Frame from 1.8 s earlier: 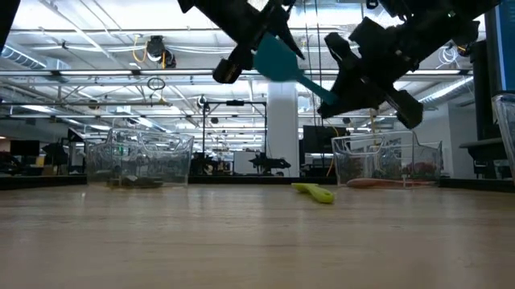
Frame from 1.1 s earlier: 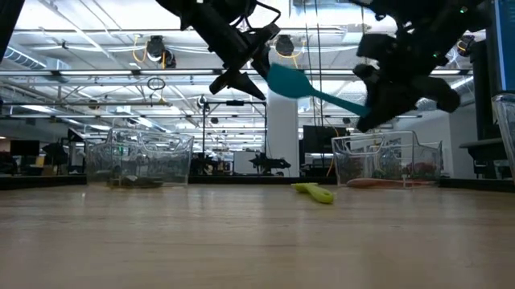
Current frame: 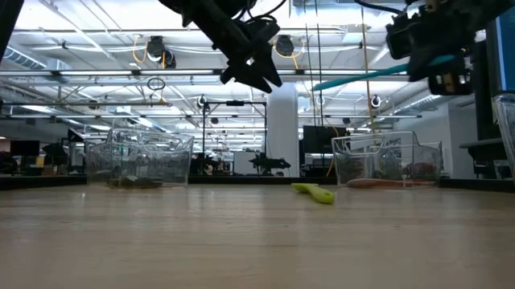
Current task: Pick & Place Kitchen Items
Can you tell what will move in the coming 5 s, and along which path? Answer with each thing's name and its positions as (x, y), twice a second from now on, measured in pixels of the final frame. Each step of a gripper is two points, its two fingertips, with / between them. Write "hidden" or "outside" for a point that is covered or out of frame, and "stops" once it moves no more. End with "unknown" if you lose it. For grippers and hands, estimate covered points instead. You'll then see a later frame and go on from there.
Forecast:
teal spatula: (385, 72) (426, 61) (457, 45) (493, 43) hidden hidden hidden hidden hidden hidden hidden
robot's left gripper: (271, 92)/(280, 86) (277, 60)/(284, 51) (238, 59)/(242, 48) (202, 65)/(204, 52) (200, 74)/(203, 63) (201, 74)/(206, 62) (202, 70)/(206, 57) (201, 67)/(204, 53) (201, 67)/(204, 54) (201, 67)/(204, 54) (204, 55)/(205, 38)
robot's right gripper: (407, 75)/(408, 77) (458, 59)/(459, 62) outside outside outside outside outside outside outside outside outside

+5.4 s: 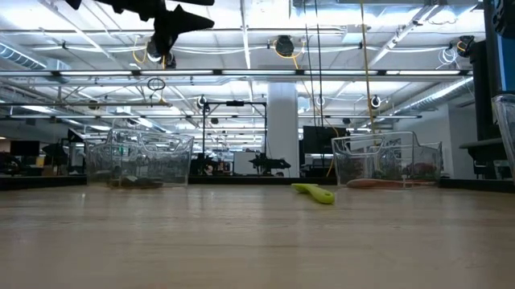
lime green spoon: (314, 192) (314, 192) (314, 192) (314, 192) (314, 192) (314, 192) (314, 192) (299, 190) (288, 162) (329, 76) (360, 16)
robot's left gripper: (214, 25)/(214, 4) (239, 34)/(243, 15) (296, 70)/(311, 51) (307, 119)/(327, 104) (300, 168)/(321, 158) (295, 183)/(316, 176) (285, 210)/(307, 205) (277, 214)/(284, 213) (286, 182)/(287, 182) (336, 73)/(337, 72) (358, 0)/outside

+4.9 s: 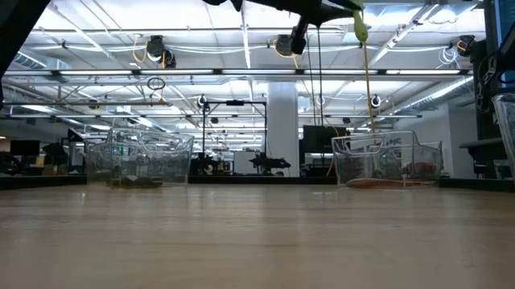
lime green spoon: (359, 19) (365, 5) hidden hidden hidden (377, 2) (376, 7) (378, 20) (380, 40) (374, 51) (377, 71)
robot's left gripper: (357, 10)/(357, 9) outside outside outside outside outside outside outside (350, 39)/(364, 18) (346, 50)/(361, 30) (356, 41)/(369, 18)
robot's right gripper: outside outside outside outside outside/(364, 5) outside/(351, 7) (353, 2)/(353, 4) (359, 36)/(360, 38) (377, 72)/(377, 72) (385, 77)/(384, 77) (394, 90)/(393, 89)

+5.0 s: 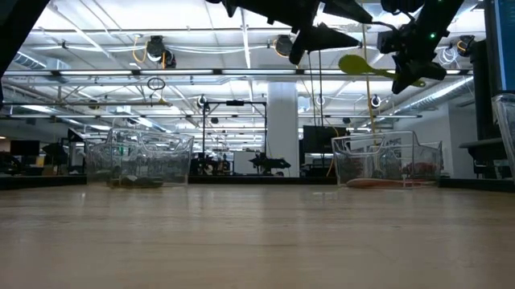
lime green spoon: (377, 71) (381, 92) (380, 119) (381, 136) (381, 150) (379, 162) (378, 173) (377, 176) stops
robot's left gripper: (356, 41)/(369, 18) (346, 26)/(355, 4) (290, 26)/(294, 6) (253, 25)/(253, 7) (223, 28)/(222, 12) (220, 31)/(218, 15) (218, 36)/(215, 19) (216, 33)/(211, 17) (197, 27)/(191, 10) (174, 56)/(170, 39) (153, 59)/(145, 42)
robot's right gripper: (394, 90)/(393, 89) (399, 105)/(398, 104) (403, 123)/(402, 122) (407, 138)/(405, 138) (409, 151)/(407, 150) (406, 155)/(402, 154) (403, 155)/(397, 153) (404, 141)/(397, 137) (398, 116)/(398, 116) (377, 91)/(377, 91) (380, 73)/(380, 73)

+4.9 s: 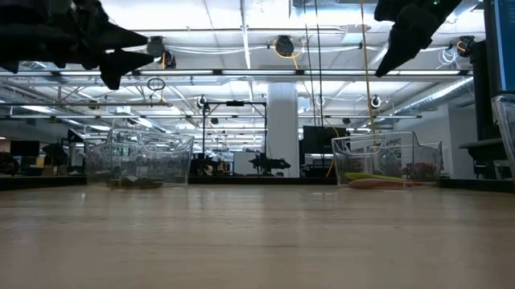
robot's left gripper: (157, 58)/(150, 40) (146, 77)/(139, 61) (146, 77)/(139, 62) (146, 79)/(139, 65) (146, 81)/(138, 66) (143, 77)/(132, 60) (140, 101)/(133, 84) stops
robot's right gripper: (377, 76)/(377, 76) (399, 72)/(399, 72) (407, 50)/(407, 50) (418, 52)/(418, 52) (405, 70)/(405, 70) (401, 101)/(401, 101) (402, 107)/(402, 107) stops

